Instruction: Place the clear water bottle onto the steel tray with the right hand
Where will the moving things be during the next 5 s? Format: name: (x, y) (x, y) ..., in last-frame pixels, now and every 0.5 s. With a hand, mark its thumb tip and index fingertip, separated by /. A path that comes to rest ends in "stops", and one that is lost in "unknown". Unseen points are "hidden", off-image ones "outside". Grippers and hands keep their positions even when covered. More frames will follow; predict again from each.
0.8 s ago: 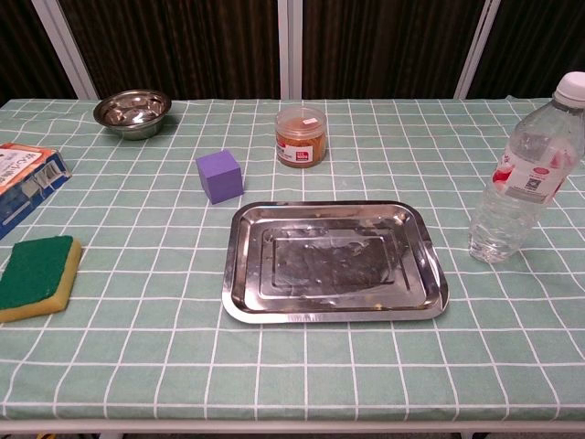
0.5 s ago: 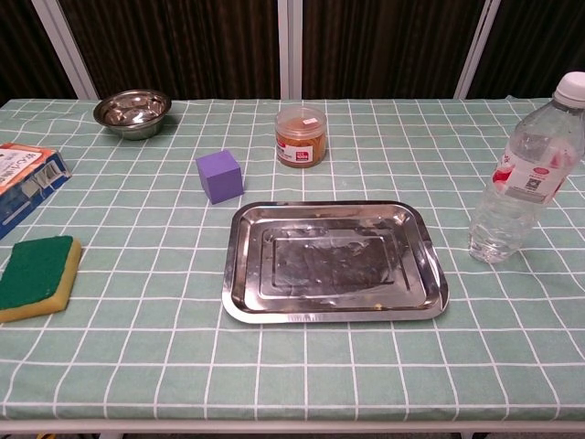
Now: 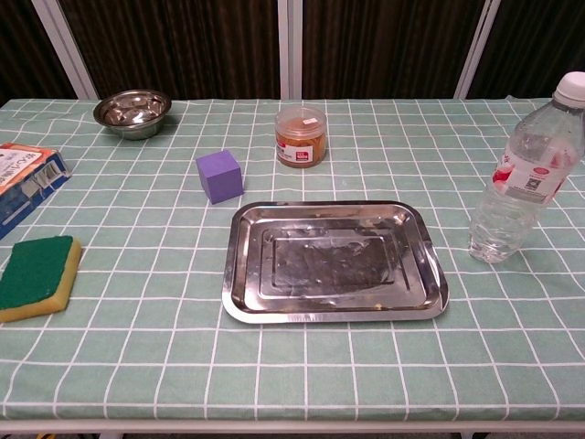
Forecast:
clear water bottle: (527, 174) (527, 174) (527, 173) (526, 141) (530, 109) (528, 88) (479, 84) (493, 78) (522, 71) (431, 123) (357, 165)
right robot hand: outside outside (512, 196)/(502, 131) (491, 154)/(489, 124) (493, 118)/(491, 100) (493, 91)/(492, 79) (444, 86)/(443, 72) (454, 81)/(455, 67) (484, 77)/(484, 60) (394, 129)/(396, 106) (322, 171)/(324, 143)

